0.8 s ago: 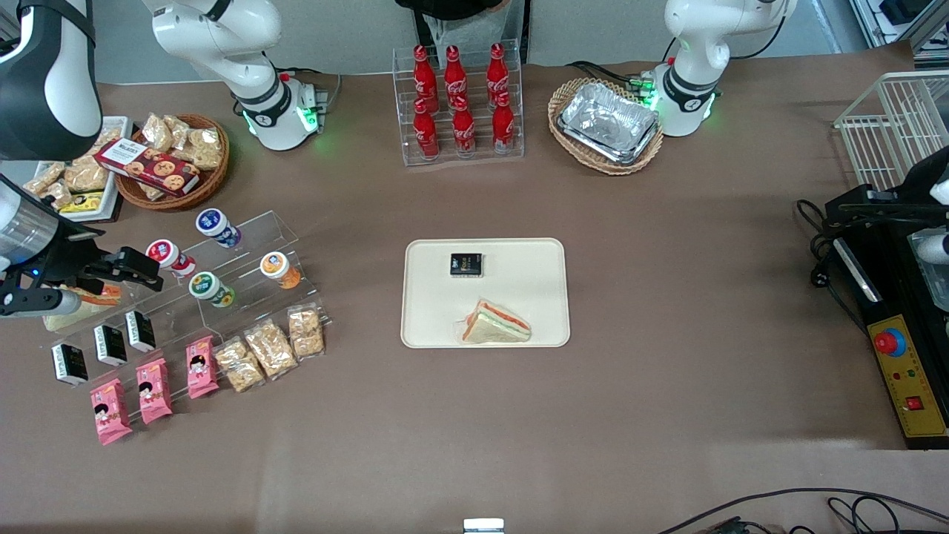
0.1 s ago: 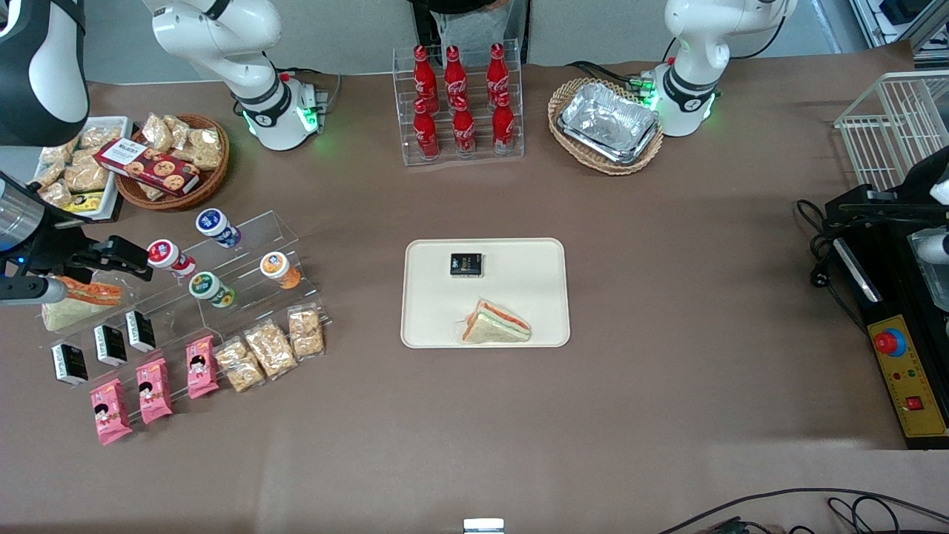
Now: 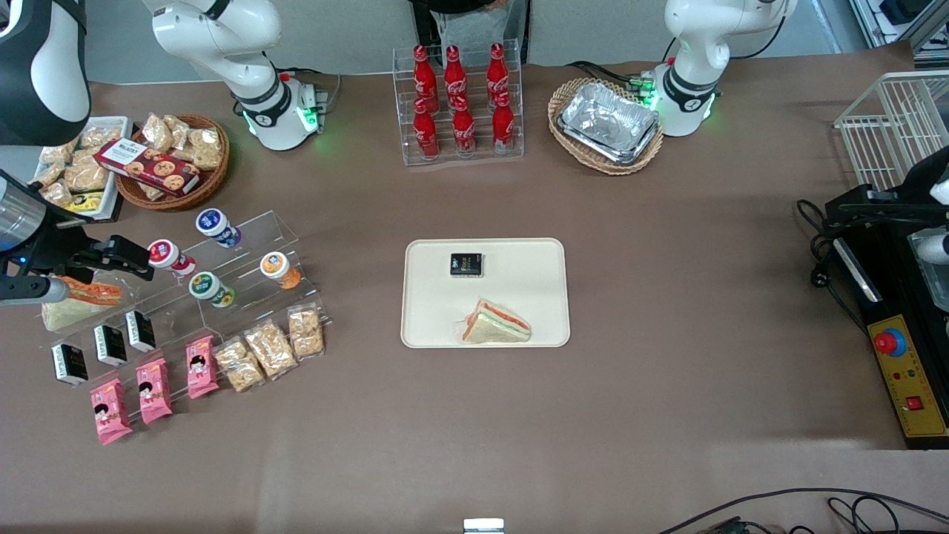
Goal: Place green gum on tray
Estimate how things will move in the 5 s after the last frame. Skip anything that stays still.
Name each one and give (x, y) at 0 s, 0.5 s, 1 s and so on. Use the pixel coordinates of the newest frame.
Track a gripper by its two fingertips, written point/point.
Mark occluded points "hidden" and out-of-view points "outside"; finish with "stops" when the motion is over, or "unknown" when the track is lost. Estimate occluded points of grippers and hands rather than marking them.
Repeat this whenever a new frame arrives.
green gum bottle: (212, 289) (212, 289) (212, 289) (212, 289) (212, 289) (212, 289) (212, 289) (212, 289) (208, 291) (202, 293) (184, 277)
gripper: (97, 278)/(152, 275) (106, 262)/(161, 257) (127, 236)/(179, 230) (136, 242)/(185, 236) (167, 269)/(212, 263) (180, 283)/(223, 277) (180, 289)/(222, 284) (190, 293)/(226, 289) (197, 295)/(224, 292) (189, 298)/(216, 295) (146, 280)/(177, 275)

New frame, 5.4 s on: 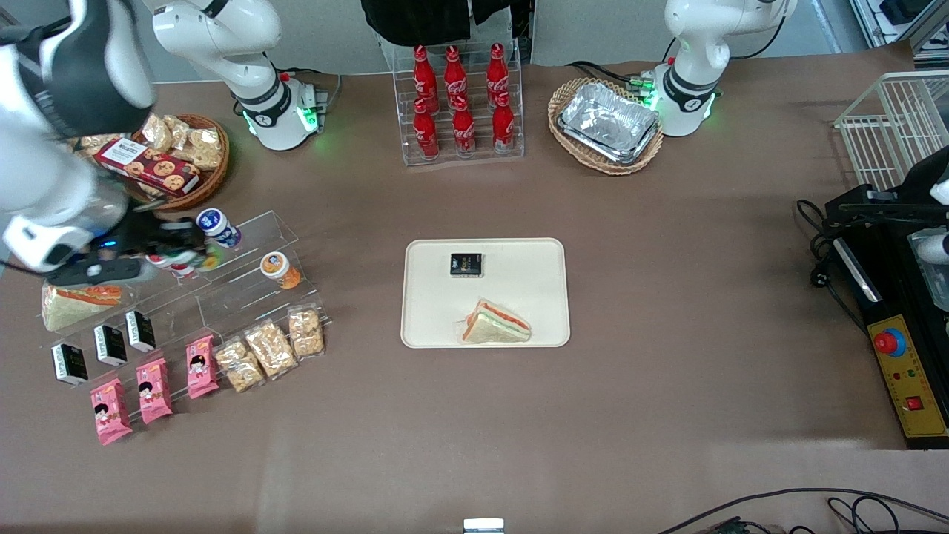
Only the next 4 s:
green gum bottle: (197, 255) (305, 245) (357, 252) (410, 259) (423, 266) stops
gripper: (172, 256)/(205, 251) (287, 243)/(317, 242) (379, 236)/(405, 238) (410, 246)/(434, 250) (413, 258)/(437, 261) (407, 261)/(444, 266) (319, 272)/(364, 277) (173, 282)/(223, 280) (118, 266)/(168, 265)

